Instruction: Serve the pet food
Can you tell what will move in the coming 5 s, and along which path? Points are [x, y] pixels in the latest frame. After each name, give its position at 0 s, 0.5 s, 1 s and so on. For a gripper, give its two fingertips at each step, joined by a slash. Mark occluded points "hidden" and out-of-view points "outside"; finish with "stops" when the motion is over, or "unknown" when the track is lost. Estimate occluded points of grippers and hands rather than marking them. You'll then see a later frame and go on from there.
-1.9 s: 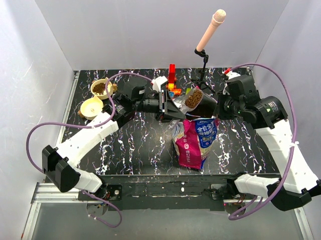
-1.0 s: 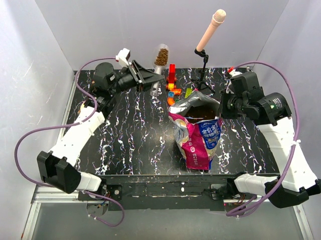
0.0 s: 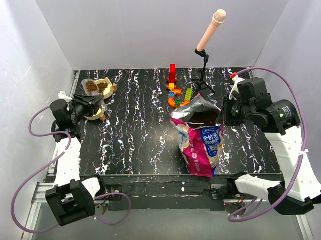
clear plastic scoop: [93, 92] [94, 105] [96, 110] [95, 108] [92, 105] [102, 96] [114, 84] [159, 98] [173, 118] [175, 125] [178, 132]
pink and blue pet food bag: [198, 136] [199, 137] [200, 138] [200, 138] [200, 139] [200, 138] [199, 138] [199, 132] [196, 127] [194, 131] [191, 137]
robot's left gripper: [103, 99]/[103, 95] [102, 110]/[102, 107] [103, 115]/[102, 111] [101, 110]/[100, 106] [96, 104]/[94, 100] [96, 102]/[95, 98] [117, 85]/[116, 81] [159, 107]/[161, 103] [167, 128]/[169, 125] [172, 131]/[174, 127] [176, 137]/[179, 133]
robot's right gripper: [216, 120]/[218, 120] [217, 123]/[219, 123] [218, 124]/[220, 124] [220, 124]/[222, 124] [220, 124]/[222, 124] [219, 123]/[222, 123] [217, 120]/[219, 120] [211, 109]/[213, 109] [199, 104]/[201, 103] [193, 114]/[195, 113] [191, 114]/[193, 114]

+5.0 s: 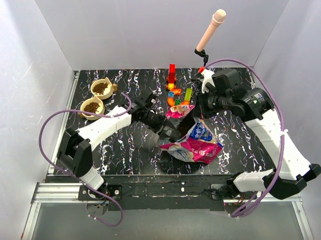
clear plastic scoop: [178, 132] [185, 130] [186, 129] [186, 126] [186, 125] [185, 124] [186, 123] [188, 123] [186, 124] [182, 120] [183, 94]
pink and blue pet food bag: [191, 137] [195, 136] [197, 135] [198, 133] [199, 133] [199, 133] [199, 133] [199, 134] [200, 135] [202, 136] [203, 137]
robot's left gripper: [177, 138]/[179, 134] [185, 138]/[187, 135] [183, 137]/[185, 135] [178, 138]/[179, 137] [179, 135]/[181, 134] [180, 136]/[182, 134] [180, 136]/[182, 134] [183, 134]/[183, 132] [176, 137]/[176, 136] [170, 138]/[170, 138] [176, 113]/[176, 112]
robot's right gripper: [191, 114]/[193, 114] [191, 118]/[193, 118] [198, 114]/[200, 113] [205, 110]/[207, 109] [205, 109]/[207, 109] [205, 109]/[207, 109] [206, 109]/[208, 109] [208, 110]/[210, 110] [209, 110]/[211, 110] [214, 111]/[216, 111] [215, 112]/[217, 112]

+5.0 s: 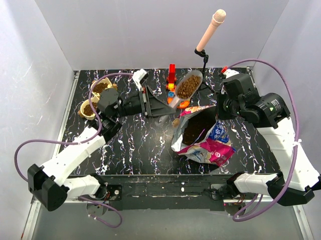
clear plastic scoop: [183, 92] [167, 71] [132, 61] [105, 68] [101, 78] [102, 89] [101, 92] [101, 93] [100, 91] [100, 88] [98, 86]
pink and blue pet food bag: [203, 137] [208, 144] [208, 145] [208, 146] [209, 148] stops
robot's left gripper: [176, 110]/[176, 109] [168, 84]/[168, 82] [136, 72]/[135, 69] [110, 76]/[109, 73] [105, 84]/[105, 81] [106, 94]/[105, 91] [106, 97]/[105, 94] [105, 94]/[104, 91] [105, 93]/[104, 89] [104, 88]/[102, 84] [102, 85]/[100, 81]
robot's right gripper: [215, 112]/[217, 112] [221, 121]/[223, 121] [218, 124]/[221, 124] [218, 125]/[220, 125] [220, 127]/[222, 127] stops

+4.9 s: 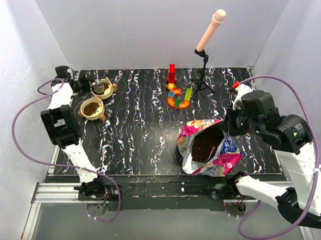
clear plastic scoop: [98, 86] [97, 85] [99, 82] [100, 80] [106, 80] [121, 80] [147, 110] [138, 108] [118, 116] [111, 118] [111, 118]
pink and blue pet food bag: [209, 149] [209, 149] [209, 149] [209, 149] [209, 149] [209, 149] [210, 149] [210, 149] [207, 146] [203, 144] [201, 144]
robot's left gripper: [102, 85]/[100, 81] [100, 83]/[99, 80] [102, 78]/[100, 75] [103, 74]/[101, 71] [103, 74]/[102, 71] [125, 79]/[125, 75] [149, 116]/[152, 114] [139, 117]/[143, 116] [124, 121]/[140, 115] [169, 130]/[181, 132] [171, 132]/[186, 138]
robot's right gripper: [221, 126]/[223, 126] [221, 126]/[223, 126] [221, 126]/[223, 126] [221, 126]/[223, 126] [221, 126]/[223, 126] [222, 127]/[224, 126] [224, 127]/[226, 127] [224, 126]/[226, 126] [221, 123]/[223, 122] [212, 119]/[214, 118] [212, 120]/[214, 119]

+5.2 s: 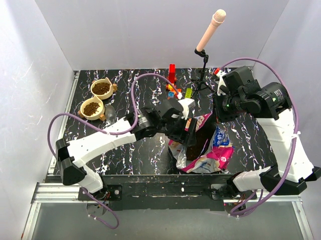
pink and blue pet food bag: [201, 145] [194, 143] [190, 141] [183, 138] [166, 132] [169, 132] [170, 133] [169, 134] stops
robot's left gripper: [183, 137]/[195, 142] [176, 125]/[177, 125] [165, 119]/[167, 119] [160, 116]/[161, 116] [138, 108]/[141, 107] [132, 106]/[148, 92] [134, 121]/[144, 106] [145, 123]/[146, 122] [146, 116]/[147, 116] [145, 116]/[146, 115] [145, 113]/[146, 112]
robot's right gripper: [211, 120]/[213, 120] [206, 120]/[210, 119] [192, 123]/[207, 120] [210, 132]/[217, 131] [198, 119]/[200, 118] [198, 122]/[200, 121] [197, 122]/[199, 121] [197, 123]/[199, 122] [179, 124]/[189, 114] [181, 125]/[192, 113] [192, 124]/[197, 120]

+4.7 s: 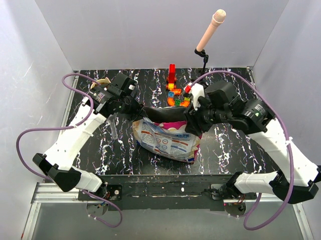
robot's left gripper: [145, 115]/[146, 115] [143, 110]/[145, 107] [122, 110]/[137, 97] [145, 112]/[151, 92] [149, 114]/[151, 104] [149, 112]/[150, 111] [149, 114]/[149, 113] [148, 115]/[148, 112] [151, 115]/[151, 113] [150, 115]/[151, 112] [158, 115]/[158, 114]
robot's right gripper: [184, 131]/[192, 121] [193, 122]/[195, 120] [194, 123]/[196, 122] [194, 124]/[196, 122] [195, 124]/[196, 122] [174, 121]/[187, 104] [152, 127]/[159, 107] [157, 117]/[158, 115] [159, 119]/[162, 113] [170, 118]/[172, 115] [172, 120]/[176, 115]

